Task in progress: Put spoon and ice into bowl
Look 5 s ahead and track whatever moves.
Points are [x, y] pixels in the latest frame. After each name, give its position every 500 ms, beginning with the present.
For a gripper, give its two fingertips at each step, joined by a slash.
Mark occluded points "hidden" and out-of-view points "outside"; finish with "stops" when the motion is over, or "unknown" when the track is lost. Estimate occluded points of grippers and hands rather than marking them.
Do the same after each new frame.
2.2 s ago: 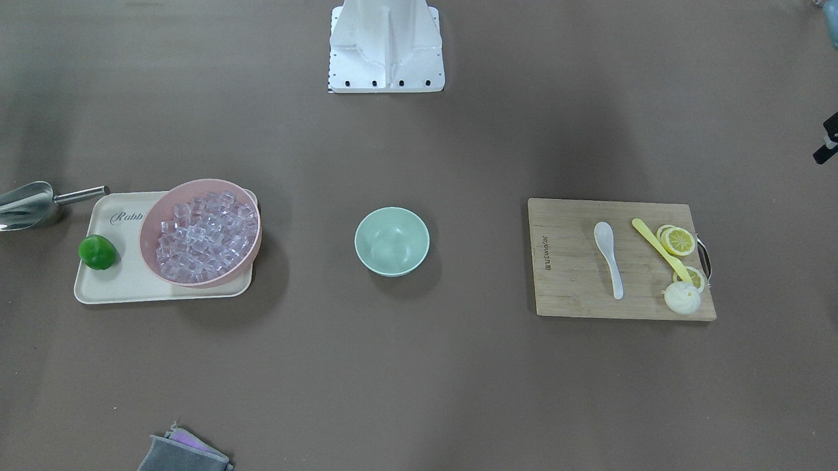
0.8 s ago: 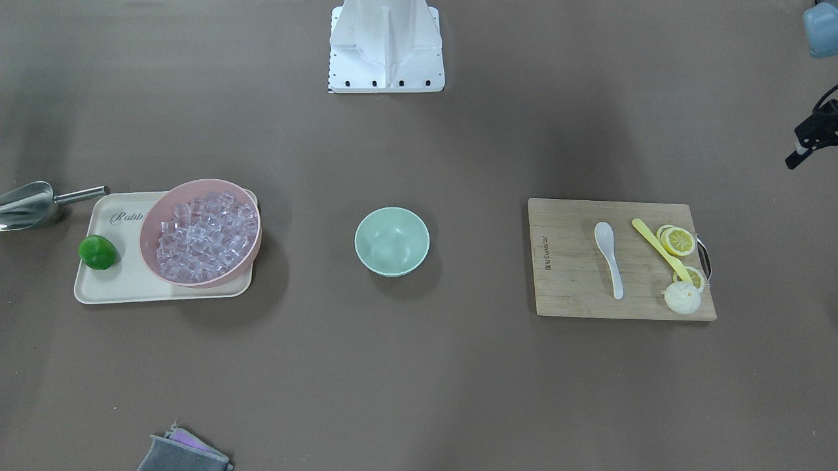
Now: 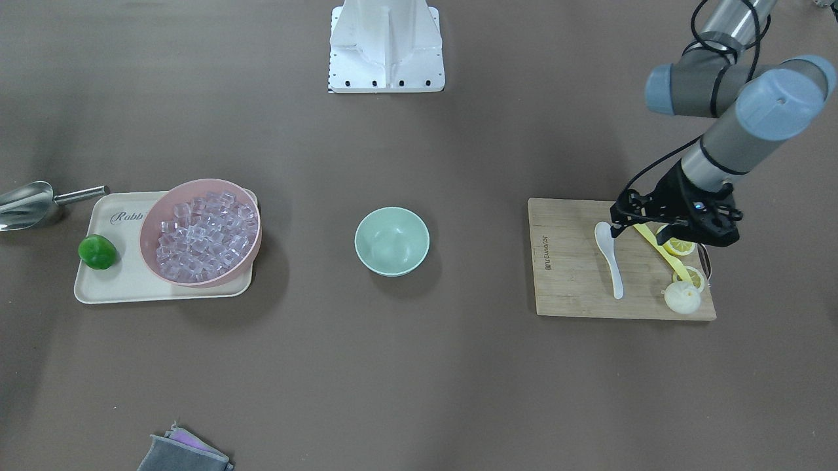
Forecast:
white spoon: [609, 256] [609, 256] [609, 256] [609, 256] [567, 256] [502, 254] [437, 253] [400, 260] [392, 263] stops
robot's left gripper: [662, 241]/[618, 233] [633, 253]/[596, 248] [628, 260]/[598, 256] [623, 265]/[600, 263] [610, 267]/[601, 266] [526, 267]/[517, 266] [437, 254]/[428, 253] [400, 265]/[391, 263] [401, 272]/[376, 267] [416, 273]/[364, 261] [428, 272]/[377, 259]
robot's right gripper: outside [27, 211]/outside [70, 216]/[15, 228] [87, 217]/[33, 229] [91, 217]/[36, 229] [122, 223]/[67, 234] [177, 219]/[125, 229] [194, 217]/[143, 225] [203, 220]/[156, 224] [213, 229]/[173, 230] [208, 236]/[187, 236]

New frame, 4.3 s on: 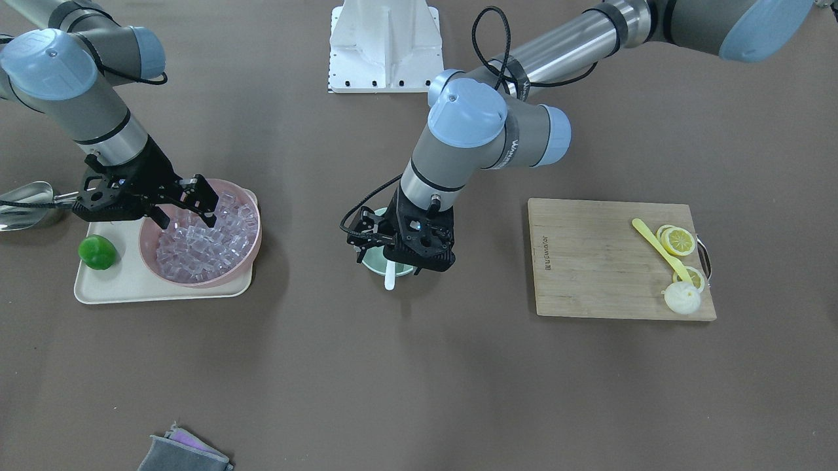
clear ice cube: [199, 230] [199, 230] [199, 230] [212, 230] [274, 230] [336, 230] [390, 231] stops
robot's left gripper: [412, 271]/[362, 259] [425, 273]/[373, 261] [430, 271]/[378, 259] [471, 275]/[418, 263] [640, 271]/[589, 251] [700, 265]/[649, 244] [707, 265]/[656, 245] [763, 256]/[710, 237] [821, 210]/[770, 194] outside/[790, 174] outside/[799, 175]
robot's right gripper: [212, 226]/[169, 228] [213, 234]/[179, 235] [203, 236]/[189, 236] [220, 231]/[205, 232] [319, 219]/[305, 220] [389, 222]/[375, 222] [399, 225]/[360, 225] [266, 227]/[211, 231] [73, 229]/[7, 239] outside outside

